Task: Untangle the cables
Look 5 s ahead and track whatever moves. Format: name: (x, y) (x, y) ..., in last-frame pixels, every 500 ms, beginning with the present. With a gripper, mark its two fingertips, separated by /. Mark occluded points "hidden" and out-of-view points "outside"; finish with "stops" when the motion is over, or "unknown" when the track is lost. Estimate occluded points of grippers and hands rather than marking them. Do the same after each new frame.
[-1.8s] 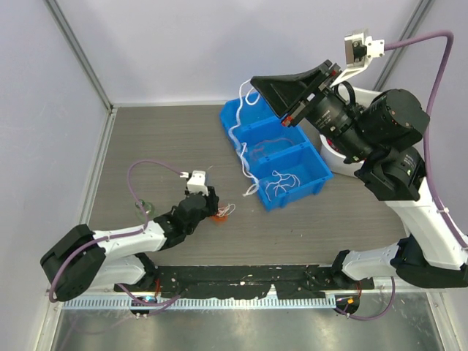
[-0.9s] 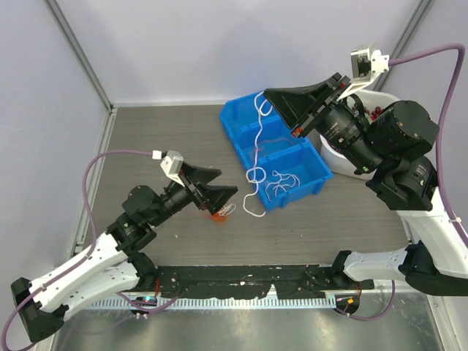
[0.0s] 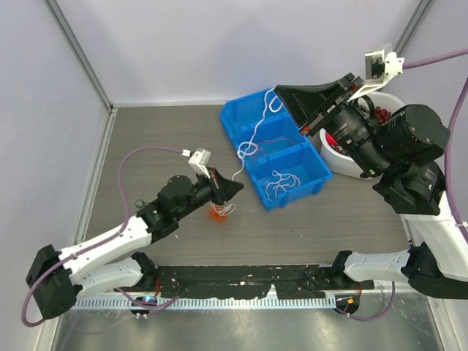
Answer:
white cable: (255, 135) (286, 142) (301, 151) (287, 151) (276, 159) (282, 160) (300, 168) (304, 174) (303, 174) (301, 174) (296, 173)
white cable: (225, 210) (225, 210) (226, 214) (249, 202) (246, 201) stops
orange cable tangle: (218, 216) (220, 217) (219, 216) (266, 178) (265, 181) (265, 183) (266, 184) (267, 186) hidden hidden hidden
thin orange cable: (218, 216) (220, 217) (219, 216) (266, 178) (265, 181) (265, 183) (266, 184) (267, 186) hidden hidden hidden
robot's left gripper: (241, 184)/(242, 184) (223, 209)/(224, 209) (228, 206)/(228, 206) (259, 169)/(260, 169) (223, 179)/(223, 179) (258, 173)/(258, 173) (281, 177)/(291, 177) (269, 174)/(287, 181) (261, 180)/(275, 189) (264, 177)/(264, 177) (239, 174)/(239, 174)
robot's right gripper: (278, 86)/(278, 86) (349, 84)/(349, 84) (373, 89)/(373, 89) (325, 105)/(326, 105) (325, 109)/(325, 109) (322, 119)/(322, 119) (336, 123)/(336, 123) (341, 124)/(341, 124) (337, 124)/(338, 124) (332, 127)/(332, 127) (322, 131)/(322, 131)

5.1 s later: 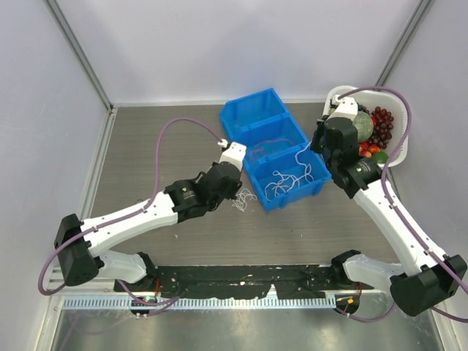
white cable: (295, 173) (284, 179) stops
white cable: (244, 200) (244, 200) (244, 200) (243, 200) (240, 201) (240, 202) (243, 201) (245, 197) (256, 174) (250, 173) (249, 178)
robot's left gripper: (233, 179)/(234, 180) (217, 203)/(218, 203) (200, 211)/(212, 213) (197, 207)/(218, 210) (202, 203)/(224, 208) (202, 203)/(224, 208) (204, 203)/(225, 208) (202, 199)/(224, 204) (207, 185)/(225, 195) (223, 186)/(237, 195) (230, 182)/(240, 181)
robot's right gripper: (317, 134)/(318, 134) (295, 157)/(314, 159) (242, 189)/(255, 186) (245, 188)/(254, 190) (242, 192)/(251, 193) (236, 189)/(243, 189) (239, 194)/(241, 193) (238, 177)/(238, 177) (248, 152)/(248, 152) (245, 144)/(245, 144) (243, 146)/(243, 146)

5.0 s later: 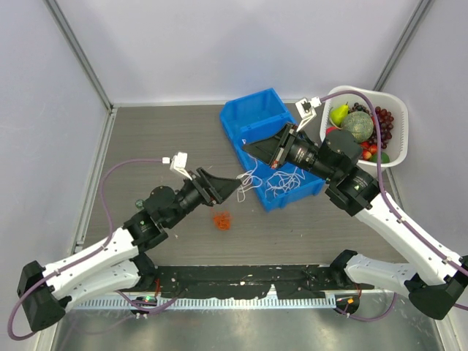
white cable: (249, 178) (252, 174) (254, 173) (264, 170) (276, 169) (290, 169) (294, 170) (289, 172) (282, 180) hidden (282, 180)
robot's left gripper: (230, 181)/(240, 180) (246, 183)/(250, 181) (241, 190)/(241, 190) (237, 215)/(237, 215) (237, 218)/(237, 218) (254, 180)/(254, 180) (270, 178)/(271, 178) (240, 184)/(256, 183) (215, 196)/(234, 196) (211, 204)/(226, 203) (200, 208)/(211, 207)
robot's right gripper: (243, 146)/(243, 146) (243, 147)/(243, 147) (250, 135)/(250, 135) (284, 111)/(284, 111) (321, 101)/(321, 101) (309, 107)/(309, 107) (311, 111)/(311, 111) (303, 122)/(303, 122) (289, 167)/(292, 167) (267, 170)/(281, 170) (232, 215)/(240, 211)

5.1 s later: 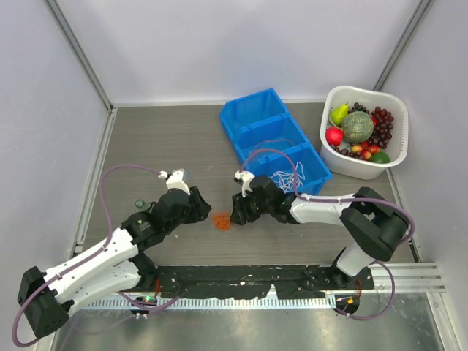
orange cable tangle: (223, 221) (219, 220) (222, 219) (222, 219) (223, 218) (225, 208) (224, 201) (232, 196) (239, 195) (239, 193) (240, 202)
thin orange cable: (223, 221) (219, 220) (222, 219) (222, 219) (223, 218) (225, 207) (225, 199) (232, 193) (240, 186) (244, 178) (248, 192)
robot's left gripper: (199, 207)/(210, 206) (199, 208)/(210, 207) (198, 209)/(210, 207) (198, 209)/(211, 208) (197, 209)/(211, 207) (205, 201)/(221, 200) (211, 189)/(227, 200) (226, 204)/(232, 207) (228, 209)/(228, 209) (224, 199)/(225, 199) (219, 200)/(220, 200)
robot's right gripper: (231, 220)/(238, 215) (223, 220)/(231, 213) (229, 214)/(229, 214) (225, 218)/(232, 212) (230, 222)/(230, 222) (231, 204)/(231, 204) (232, 193)/(232, 193) (237, 181)/(237, 181) (253, 161)/(253, 161) (262, 153)/(262, 153) (278, 166)/(278, 166)

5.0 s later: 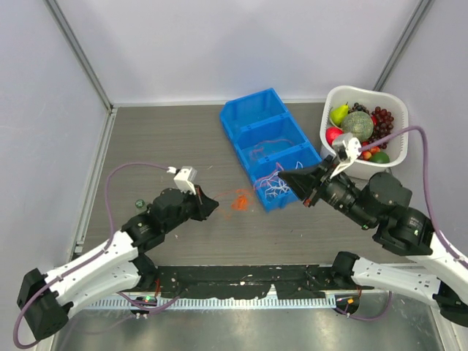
orange cable tangle: (241, 203) (187, 212) (245, 229) (235, 221) (227, 213) (229, 202) (236, 206) (231, 224) stops
thin orange cable: (248, 193) (199, 200) (233, 208) (231, 201) (228, 192) (231, 184) (244, 171) (245, 158) (206, 127) (207, 149) (221, 189)
robot's left gripper: (217, 201)/(217, 201) (210, 184)/(210, 184) (218, 183)/(218, 183) (221, 166)/(221, 167) (231, 156)/(231, 156) (232, 153)/(232, 153) (237, 142)/(237, 142) (228, 114)/(228, 114) (194, 87)/(195, 87) (192, 80)/(192, 80) (236, 139)/(236, 139)
robot's right gripper: (277, 171)/(278, 171) (252, 205)/(266, 196) (224, 202)/(232, 191) (212, 213)/(212, 204) (228, 186)/(236, 179) (232, 178)/(244, 171) (227, 177)/(240, 173) (233, 217)/(245, 213) (233, 220)/(244, 216) (236, 209)/(249, 202) (259, 175)/(274, 161)

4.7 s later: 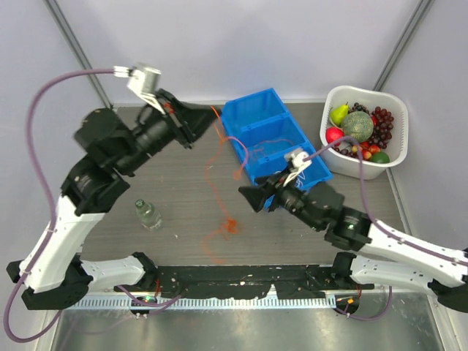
thin orange cable: (221, 175) (221, 197) (235, 199) (250, 182) (254, 149) (251, 97) (253, 107) (246, 116) (249, 118) (256, 118) (272, 112)
robot's left gripper: (220, 109)/(220, 109) (239, 143)/(239, 143) (248, 147)/(248, 147) (226, 143)/(244, 155) (177, 151)/(202, 164) (189, 160)/(214, 175) (187, 162)/(212, 177) stops
robot's right gripper: (240, 188)/(254, 179) (254, 169)/(269, 154) (235, 171)/(240, 165) (244, 163)/(244, 163) (254, 104)/(255, 103) (259, 55)/(259, 55) (256, 64)/(257, 64) (252, 80)/(252, 80) (278, 30)/(278, 30) (269, 80)/(269, 80) (286, 79)/(286, 79)

